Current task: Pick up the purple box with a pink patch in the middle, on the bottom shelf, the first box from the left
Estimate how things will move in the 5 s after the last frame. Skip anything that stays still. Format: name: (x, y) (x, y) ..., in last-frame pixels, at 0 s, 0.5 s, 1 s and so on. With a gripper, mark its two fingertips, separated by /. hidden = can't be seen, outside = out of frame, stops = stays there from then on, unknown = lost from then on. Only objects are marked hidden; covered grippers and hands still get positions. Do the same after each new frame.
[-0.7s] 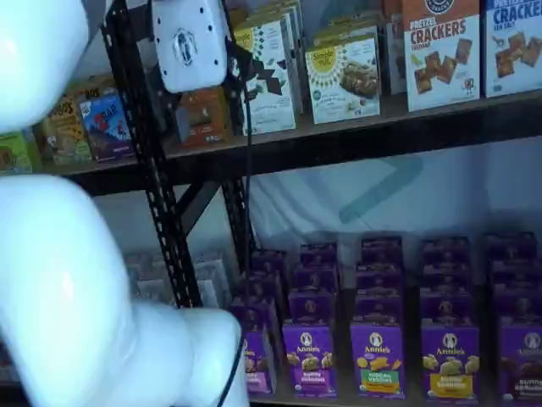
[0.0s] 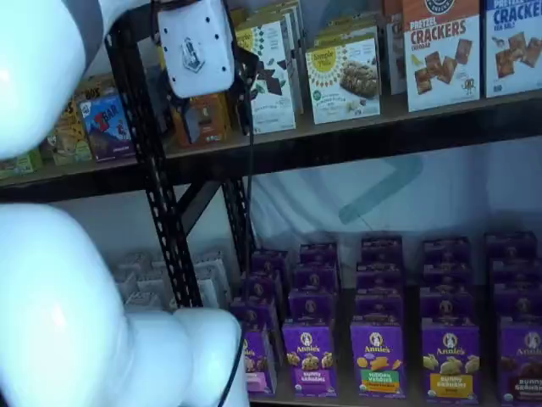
gripper: (196, 134)/(244, 127) (204, 157)/(251, 152) (213, 194)/(257, 191) (225, 234)/(267, 231) (234, 271)/(273, 270) (237, 294)/(275, 294) (236, 314)/(272, 316) (239, 329)/(274, 332) (242, 333)/(276, 334) (239, 335)/(271, 336) (234, 333)/(265, 333)

